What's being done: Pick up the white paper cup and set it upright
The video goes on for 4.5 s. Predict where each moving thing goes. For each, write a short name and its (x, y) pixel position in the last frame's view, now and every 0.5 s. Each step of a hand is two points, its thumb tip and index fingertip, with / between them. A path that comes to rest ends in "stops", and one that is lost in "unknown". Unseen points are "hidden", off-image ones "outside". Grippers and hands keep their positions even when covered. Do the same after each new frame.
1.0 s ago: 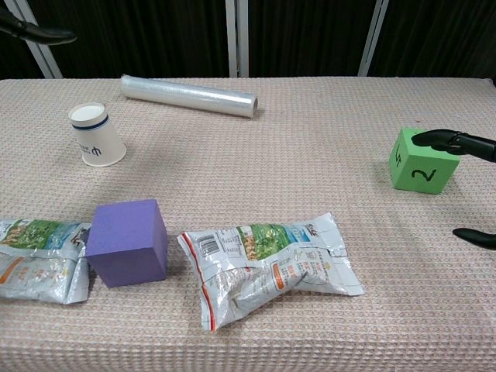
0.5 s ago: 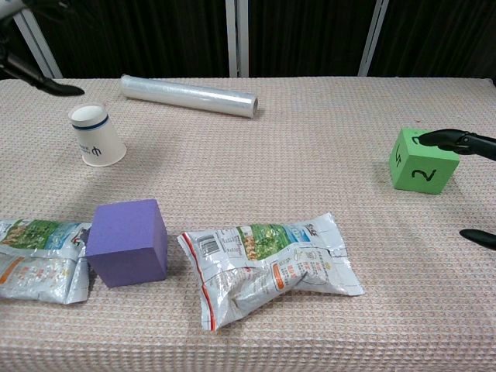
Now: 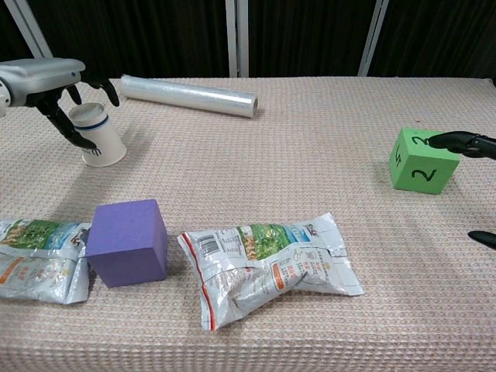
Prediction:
white paper cup: (98, 136) (104, 132) (144, 133) (149, 142) (142, 147) (143, 147) (146, 137) (142, 125) (127, 129) (123, 131)
left robot hand: (95, 146)/(117, 105) (112, 138)/(119, 115) (148, 131)/(151, 112) (137, 142)/(148, 106) (112, 159)/(143, 113) (124, 168)/(160, 125) (149, 157)/(166, 118) (154, 133)/(152, 103) (137, 138)/(136, 101) (59, 130)/(69, 72)
right robot hand: (469, 234)/(429, 142) (476, 231)/(439, 140) (481, 230)/(443, 139) (490, 232)/(450, 138) (494, 232)/(460, 139) (494, 233)/(465, 140) (494, 232)/(468, 139) (494, 229)/(468, 136) (494, 226)/(469, 132) outside

